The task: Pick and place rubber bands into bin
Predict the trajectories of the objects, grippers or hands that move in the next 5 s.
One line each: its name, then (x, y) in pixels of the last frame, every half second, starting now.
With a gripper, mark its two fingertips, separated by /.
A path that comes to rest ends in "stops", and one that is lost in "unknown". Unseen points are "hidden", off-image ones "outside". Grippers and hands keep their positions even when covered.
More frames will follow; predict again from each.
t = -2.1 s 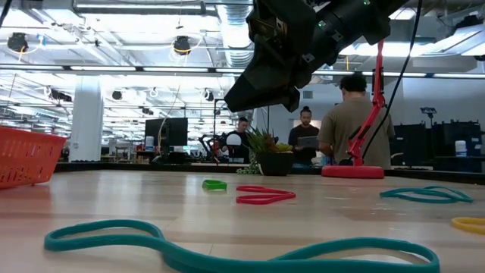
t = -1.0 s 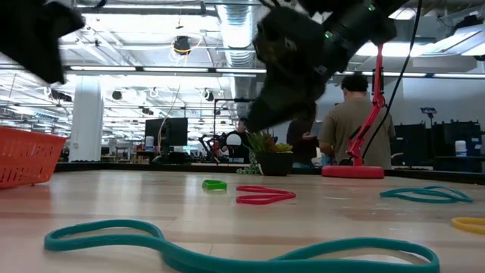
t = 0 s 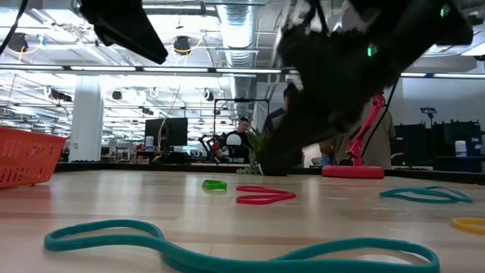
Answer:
red rubber band: (265, 195) (264, 195) (264, 195) (234, 169) (204, 143) (186, 124) (187, 120) (189, 122) (167, 134) (85, 115) (1, 64)
robot's left gripper: (163, 60)/(164, 57) (166, 60)/(167, 57) (166, 60)/(167, 57) (167, 59)/(167, 57) (190, 48)/(181, 47) (190, 62)/(182, 63) (185, 72)/(179, 73) (179, 70)/(179, 70) (173, 78)/(173, 78) (89, 58)/(89, 58) outside
robot's right gripper: (265, 159)/(270, 159) (259, 196)/(265, 194) (251, 188)/(251, 188) (216, 114)/(217, 114) (183, 61)/(183, 61) (184, 63)/(184, 63) (182, 57)/(182, 57) (184, 60)/(184, 60) (193, 76)/(198, 79) (200, 88)/(208, 92) (200, 90)/(209, 94)

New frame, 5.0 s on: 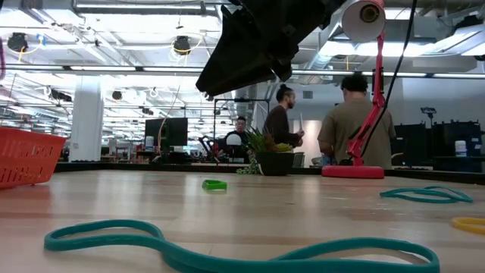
red rubber band: (1, 64) (9, 90) (18, 115) (27, 140) stops
green rubber band: (214, 185) (214, 185) (214, 185) (214, 185) (214, 185) (214, 185) (214, 186) (192, 169) (174, 147) (155, 126) (137, 104)
robot's left gripper: outside outside outside (108, 41)/(105, 39) (153, 50)/(157, 49) (147, 79)/(150, 79) (146, 83)/(150, 83) (146, 84)/(148, 85) (146, 76)/(132, 76) (153, 82)/(140, 83) (140, 90)/(137, 90)
robot's right gripper: (200, 90)/(209, 94) (201, 91)/(210, 95) (201, 91)/(210, 95) (224, 117)/(232, 121) (201, 140)/(207, 141) (201, 178)/(208, 176) (211, 205)/(217, 201) (182, 155)/(182, 155) (156, 112)/(156, 112) (138, 84)/(138, 84) (135, 79)/(136, 79)

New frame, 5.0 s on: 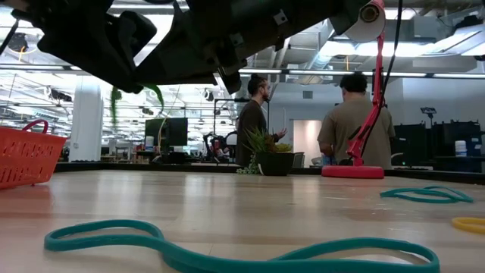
green rubber band: (137, 104) (124, 109) (39, 86) hidden (2, 116) hidden hidden hidden hidden hidden hidden
teal rubber band: (427, 195) (427, 195) (427, 195) (427, 195) (427, 195) (427, 195) (427, 195) (427, 195) (427, 195) (427, 193) (383, 182)
robot's left gripper: (140, 90)/(137, 90) (134, 95)/(134, 95) (51, 87)/(51, 87) outside outside outside (16, 144)/outside (96, 96)/(82, 99) (168, 66)/(166, 61) (175, 71)/(175, 67) (176, 71)/(176, 66)
robot's right gripper: (135, 79)/(136, 79) (138, 89)/(145, 93) (155, 116)/(165, 121) (155, 117)/(166, 122) (155, 117)/(166, 122) (155, 117)/(166, 122) (158, 121)/(169, 125) (272, 123)/(276, 127) (441, 187)/(436, 179) (424, 207)/(420, 200) (335, 166)/(335, 165)

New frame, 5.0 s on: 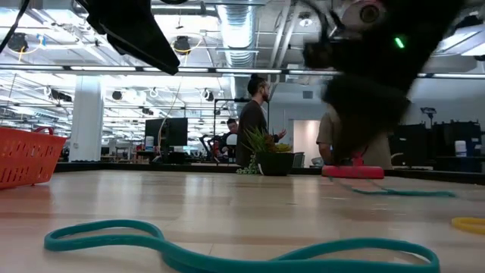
teal rubber band: (383, 182) (184, 114) (184, 116) (186, 114) (164, 191) (174, 195) (174, 195) (174, 195) (173, 187) (168, 149) (189, 140)
robot's left gripper: (176, 71)/(176, 66) (190, 51)/(183, 43) (187, 55)/(179, 47) (195, 53)/(188, 47) (186, 55)/(186, 55) (175, 62)/(173, 61) (180, 71)/(176, 69) (180, 71)/(176, 69) (178, 71)/(174, 68) (159, 66)/(152, 62) (168, 64)/(155, 59)
robot's right gripper: (335, 166)/(335, 165) (203, 64)/(204, 64) (195, 56)/(195, 56) (192, 57)/(192, 57) (193, 61)/(197, 64) (206, 88)/(210, 91) (205, 111)/(208, 114) (182, 200)/(187, 199) (183, 225)/(184, 224) (186, 110)/(186, 110) (190, 82)/(190, 82)

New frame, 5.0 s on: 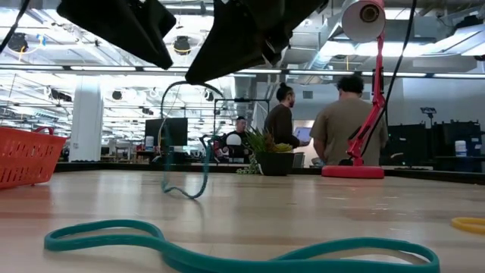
teal rubber band: (189, 140) (168, 106) (130, 121) (92, 136) hidden hidden hidden hidden hidden hidden hidden
robot's left gripper: (168, 64)/(155, 59) (173, 73)/(155, 62) (158, 82)/(157, 82) (112, 116)/(112, 116) outside outside (11, 98)/outside (98, 48)/(82, 38) (102, 50)/(87, 39) (98, 115)/(83, 113) (97, 107)/(62, 94)
robot's right gripper: (190, 82)/(190, 82) (169, 48)/(169, 48) (181, 69)/(183, 69) (204, 101)/(210, 102) (205, 103)/(211, 104) (205, 103)/(211, 104) (204, 107)/(208, 112) (215, 134)/(212, 139) (201, 197)/(204, 190) (121, 156)/(141, 162) (174, 217)/(182, 211)

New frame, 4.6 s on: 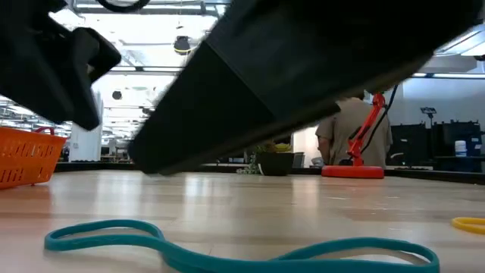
teal rubber band: (241, 251) (241, 251) (218, 242) (188, 212) (121, 141) (114, 130) (114, 138) (64, 137) hidden hidden (1, 107)
robot's left gripper: (92, 123)/(67, 119) (99, 99)/(62, 83) (106, 98)/(74, 83) (110, 97)/(79, 82) (95, 98)/(55, 79) (65, 186)/(23, 188) (50, 185)/(49, 185) outside outside outside outside
robot's right gripper: (138, 174)/(154, 175) (172, 216)/(180, 210) outside (130, 233)/(131, 232) (82, 89)/(83, 89) (89, 103)/(90, 103) (57, 104)/(61, 105) (59, 112)/(82, 118) stops

